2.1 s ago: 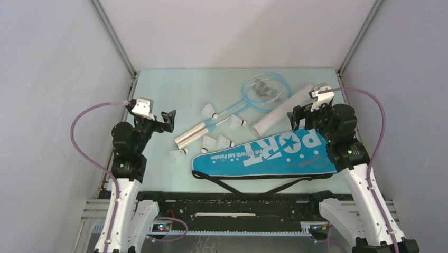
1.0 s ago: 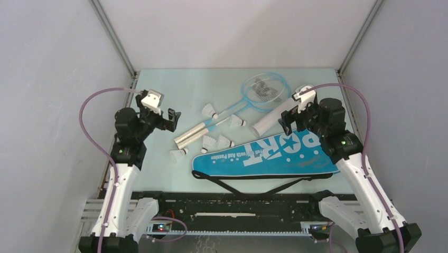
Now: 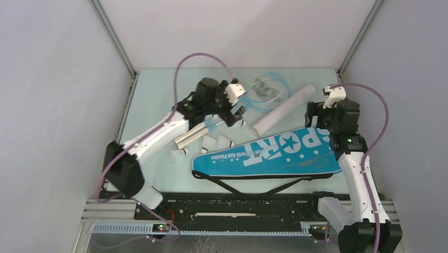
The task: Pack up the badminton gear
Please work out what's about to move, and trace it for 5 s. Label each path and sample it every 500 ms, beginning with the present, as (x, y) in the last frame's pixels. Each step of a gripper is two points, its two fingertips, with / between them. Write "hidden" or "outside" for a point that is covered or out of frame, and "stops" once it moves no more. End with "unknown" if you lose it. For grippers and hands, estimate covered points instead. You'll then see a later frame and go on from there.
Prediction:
white shuttlecock tube: (283, 110) (283, 110) (283, 110) (284, 110) (289, 100) (268, 107) (251, 118) (254, 123) (252, 124) (242, 131) (240, 137)
clear plastic tube lid: (311, 88) (311, 88) (311, 88) (313, 89) (324, 79) (309, 90) (295, 106) (299, 113) (297, 113) (288, 116) (283, 120)
robot's left gripper: (231, 101)/(242, 117) (264, 109)/(274, 124) (265, 115)/(276, 127) (265, 119)/(273, 128) (267, 113)/(276, 122) (241, 104)/(248, 114) (219, 124)/(221, 138) (220, 127)/(222, 141) (219, 128)/(221, 141) (217, 138)/(219, 151) (217, 142)/(219, 155)
robot's right gripper: (306, 114)/(327, 112) (325, 113)/(347, 116) (326, 114)/(347, 118) (324, 114)/(345, 118) (324, 113)/(344, 117) (316, 102)/(335, 99) (294, 111)/(305, 102) (293, 120)/(300, 112) (295, 120)/(297, 118) (289, 121)/(289, 121) (284, 124)/(284, 124)

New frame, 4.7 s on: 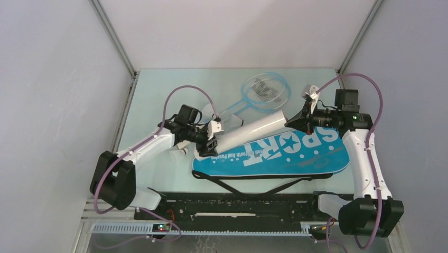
white shuttlecock tube: (240, 136) (240, 138) (238, 137) (235, 135) (233, 134) (231, 132) (228, 130) (220, 129) (207, 120) (188, 114) (186, 113)
clear plastic tube lid: (283, 118) (282, 122) (280, 124) (279, 125) (279, 127) (279, 128) (278, 128) (279, 128) (286, 121) (278, 118) (277, 117)
robot's left gripper: (217, 142)/(218, 154) (220, 144)/(222, 158) (239, 132)/(240, 146) (238, 133)/(239, 147) (234, 130)/(235, 144) (233, 125)/(234, 140) (232, 124)/(232, 139) (220, 123)/(222, 138) (203, 117)/(209, 130) (183, 109)/(192, 120) (183, 109)/(192, 120)
robot's right gripper: (285, 124)/(285, 124) (283, 125)/(283, 125) (278, 130)/(278, 130) (279, 129)/(279, 129) (278, 133)/(278, 133) (279, 133)/(279, 133) (279, 134)/(279, 134) (280, 134)/(280, 134) (284, 119)/(284, 119) (275, 114)/(275, 114) (269, 125)/(275, 122)

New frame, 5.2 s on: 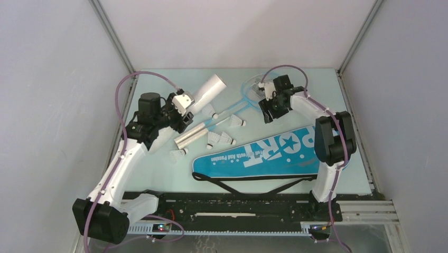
white shuttlecock tube: (186, 113) (174, 108) (173, 107) (174, 107) (176, 107) (181, 108) (201, 119) (211, 122) (217, 121) stops
white shuttlecock: (237, 122) (237, 122) (238, 122) (241, 123) (251, 126) (256, 116) (273, 91) (266, 90) (259, 93) (255, 94) (253, 97)
robot's left gripper: (182, 109)/(192, 120) (171, 104)/(182, 113) (169, 103)/(181, 111) (170, 103)/(182, 112) (172, 103)/(183, 112) (179, 104)/(188, 115) (202, 116)/(207, 128) (215, 123)/(218, 136) (220, 120)/(223, 132) stops
robot's right gripper: (265, 122)/(274, 117) (237, 110)/(246, 104) (231, 117)/(240, 112) (234, 117)/(241, 113) (250, 121)/(250, 121) (258, 110)/(258, 110) (276, 83)/(276, 83) (272, 79)/(272, 79) (260, 86)/(260, 86) (256, 90)/(256, 90) (252, 96)/(257, 92)

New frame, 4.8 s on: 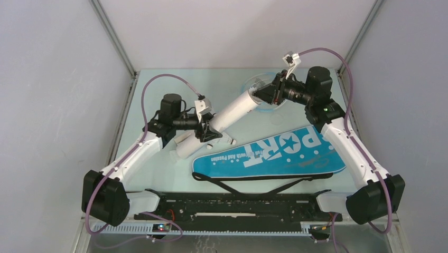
white shuttlecock tube: (218, 124) (216, 124) (216, 126) (215, 127) (214, 128) (209, 125) (196, 116) (177, 108) (169, 105) stops
white shuttlecock: (253, 96) (253, 98) (254, 104) (253, 106) hidden hidden hidden hidden hidden hidden hidden
robot's left gripper: (219, 122)/(223, 135) (220, 121)/(223, 134) (219, 123)/(221, 137) (218, 125)/(220, 139) (218, 126)/(220, 139) (215, 122)/(218, 136) (199, 113)/(205, 125) (176, 105)/(187, 112) (165, 101)/(178, 106) stops
robot's right gripper: (252, 93)/(255, 92) (254, 100)/(262, 94) (259, 107)/(267, 95) (251, 129)/(256, 111) (244, 135)/(246, 119) (248, 128)/(252, 109) (259, 117)/(267, 100) (231, 141)/(237, 128) (212, 133)/(218, 124) (210, 139)/(215, 132) (212, 139)/(213, 137)

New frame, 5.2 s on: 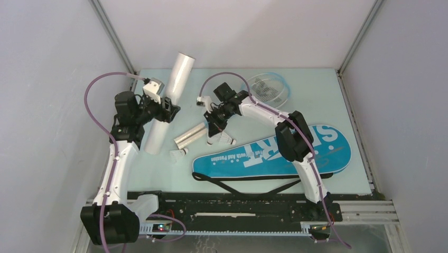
white shuttlecock tube: (169, 104) (176, 106) (189, 115) (199, 127) (201, 128) (203, 128) (204, 126) (204, 126) (203, 126) (204, 126) (195, 119)
white shuttlecock: (213, 138) (225, 121) (253, 98) (259, 97) (250, 108) (245, 110) (243, 109) (243, 109) hidden hidden hidden
robot's left gripper: (167, 101)/(179, 107) (172, 101)/(183, 108) (190, 112)/(198, 124) (202, 125)/(205, 139) (205, 126)/(207, 140) (206, 124)/(208, 138) (206, 123)/(208, 138) (206, 124)/(208, 138) (207, 123)/(209, 137) (207, 123)/(210, 137) (198, 116)/(205, 128)
robot's right gripper: (209, 136)/(209, 136) (220, 117)/(220, 117) (260, 93)/(260, 93) (264, 98)/(264, 98) (253, 110)/(253, 110) (243, 115)/(243, 115) (246, 117)/(248, 108) (242, 131)/(245, 114) (233, 137)/(235, 120) (242, 129)/(246, 111) (255, 120)/(263, 105)

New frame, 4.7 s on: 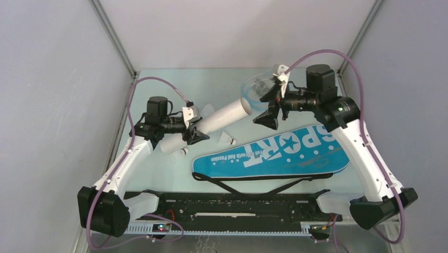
white shuttlecock tube: (206, 126) (187, 114) (175, 108) (169, 106) (169, 106) (172, 107) (194, 112) (205, 120) (208, 121) (207, 119) (207, 124)
white shuttlecock: (227, 139) (227, 139) (227, 139) (227, 139) (231, 140) (235, 121) (263, 89) (259, 85) (252, 86) (246, 88) hidden
robot's left gripper: (207, 123)/(210, 136) (187, 111)/(197, 119) (172, 104)/(184, 110) (166, 103)/(179, 108) (166, 103)/(179, 108) (169, 103)/(181, 109) (191, 107)/(199, 117) (208, 121)/(212, 134) (210, 118)/(214, 131) (210, 117)/(215, 129) (210, 120)/(213, 134)
robot's right gripper: (253, 120)/(260, 101) (243, 126)/(253, 114) (223, 139)/(227, 124) (221, 148)/(218, 133) (227, 145)/(224, 139) (229, 128)/(229, 128) (259, 88)/(259, 88) (262, 75)/(262, 75) (250, 87)/(250, 87) (245, 95)/(246, 92) (242, 105)/(244, 98)

